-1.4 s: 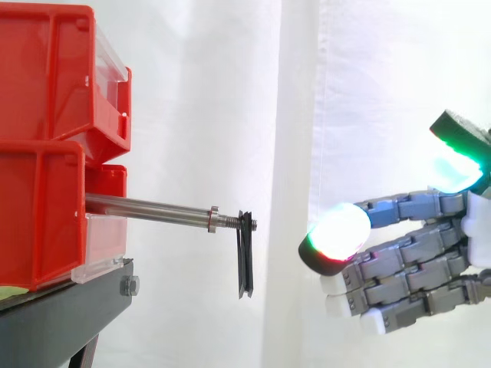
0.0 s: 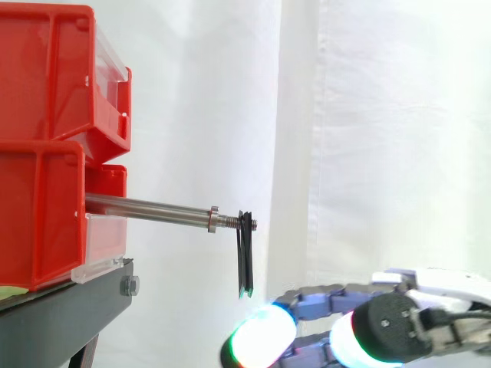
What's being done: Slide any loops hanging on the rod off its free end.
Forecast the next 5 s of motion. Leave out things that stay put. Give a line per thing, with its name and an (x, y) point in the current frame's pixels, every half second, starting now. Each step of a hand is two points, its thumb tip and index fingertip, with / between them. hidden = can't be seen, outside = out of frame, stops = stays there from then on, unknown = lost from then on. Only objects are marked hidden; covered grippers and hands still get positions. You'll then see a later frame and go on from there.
black rectangular loop: (241, 255) (241, 255) (241, 255) (241, 255) (241, 255) (241, 255) (242, 255) (245, 254) (246, 254) (249, 254) (257, 253)
black rectangular loop: (245, 254) (245, 254) (245, 254) (245, 254) (245, 254) (245, 254) (246, 254) (249, 254) (250, 254) (253, 253) (261, 251)
black rectangular loop: (249, 255) (249, 255) (249, 255) (249, 255) (249, 255) (249, 255) (250, 255) (252, 254) (253, 254) (257, 253) (265, 250)
five-fingered robot hand: (349, 343)/(255, 347) (322, 314)/(231, 324) (295, 285)/(208, 301) (269, 256)/(184, 278) (267, 274)/(188, 299) (275, 276)/(198, 307) (279, 276)/(203, 308) (280, 280)/(216, 309) (271, 267)/(218, 298) (272, 263)/(225, 293) (282, 257)/(239, 289)

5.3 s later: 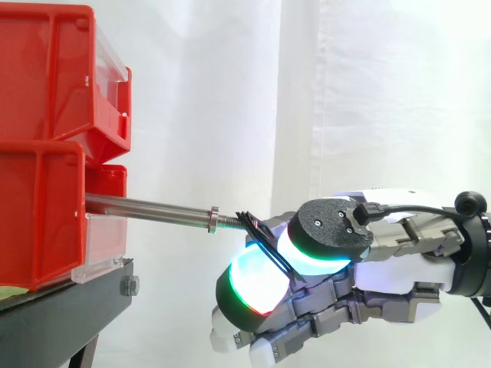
black rectangular loop: (265, 251) (291, 243) (316, 235) (324, 230) (329, 226) (331, 222) (334, 219) stops
black rectangular loop: (270, 248) (298, 239) (326, 229) (336, 224) (341, 220) (348, 218) (356, 221) (356, 225) (350, 223) (351, 222) (355, 225)
black rectangular loop: (274, 247) (304, 237) (334, 227) (344, 223) (348, 219) (363, 276) (374, 319) hidden hidden hidden hidden
five-fingered robot hand: (296, 251)/(255, 287) (319, 231)/(283, 269) (342, 211)/(310, 252) (346, 202)/(321, 246) (345, 196)/(327, 242) (346, 182)/(327, 238) (348, 180)/(327, 234) (353, 192)/(330, 233) (356, 191)/(329, 233) (345, 180)/(328, 233) (356, 194)/(328, 233)

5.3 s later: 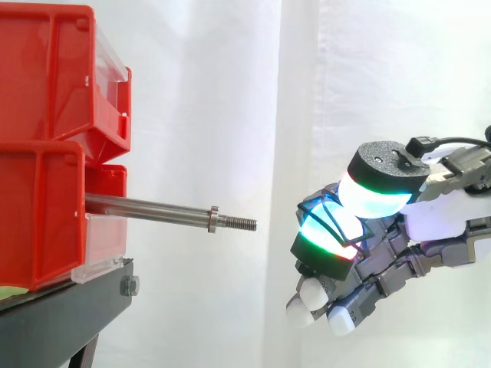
black rectangular loop: (335, 220) (331, 219) (333, 217) (331, 217) (331, 216) (332, 217) (332, 209) (335, 202) stops
black rectangular loop: (345, 222) (346, 218) (347, 216) (343, 217) (345, 216) (352, 217) (354, 204) (356, 195) (354, 193) stops
five-fingered robot hand: (364, 201)/(328, 234) (348, 170)/(328, 231) (352, 188)/(329, 229) (358, 190)/(328, 227) (356, 189)/(328, 227) (353, 187)/(328, 226) (349, 176)/(329, 218) (346, 169)/(332, 211) (347, 161)/(331, 205) (343, 158)/(332, 205) (342, 163)/(333, 205)

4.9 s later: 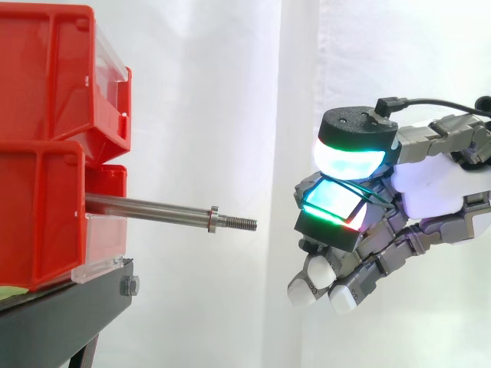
black rectangular loop: (335, 199) (336, 199) (349, 197) (355, 199) (353, 202) (356, 204) (357, 203) (359, 203) stops
black rectangular loop: (357, 192) (357, 191) (368, 188) (374, 194) (368, 200) (374, 196) (373, 198) (378, 196) (379, 190) stops
five-fingered robot hand: (342, 163)/(332, 205) (343, 163)/(334, 205) (356, 158)/(345, 201) (368, 163)/(352, 203) (373, 169)/(354, 207) (368, 164)/(353, 207) (372, 163)/(352, 204) (369, 164)/(354, 203) stops

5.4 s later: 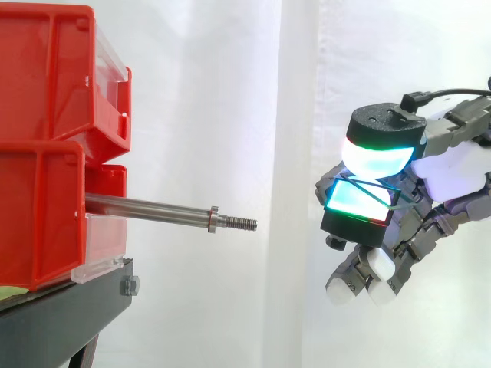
five-fingered robot hand: (371, 163)/(357, 199) (365, 153)/(357, 199) (366, 160)/(357, 200) (370, 163)/(355, 201) (373, 164)/(355, 201) (368, 160)/(356, 202) (364, 159)/(356, 203) stops

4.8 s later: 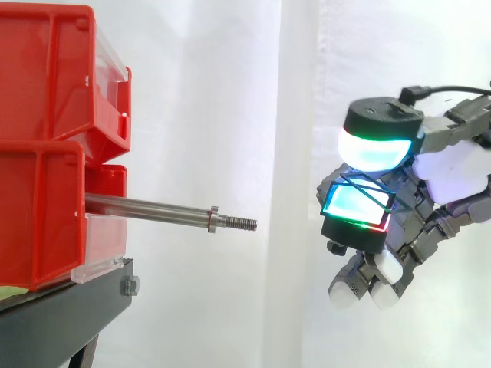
black rectangular loop: (357, 205) (358, 207) (356, 208) (361, 216) (389, 251) (427, 276) (369, 275) hidden hidden hidden hidden
black rectangular loop: (376, 193) (377, 193) (375, 202) (380, 210) (409, 246) (440, 271) (387, 271) (369, 239) (371, 230) (372, 232) (374, 215)
five-fingered robot hand: (368, 154)/(356, 207) (358, 163)/(357, 209) (364, 166)/(355, 209) (370, 174)/(360, 217) (392, 206)/(387, 253) (424, 238)/(423, 277) (377, 239)/(369, 279) (363, 205)/(351, 244) (364, 200)/(348, 238) (367, 204)/(348, 238) (368, 192)/(347, 226)

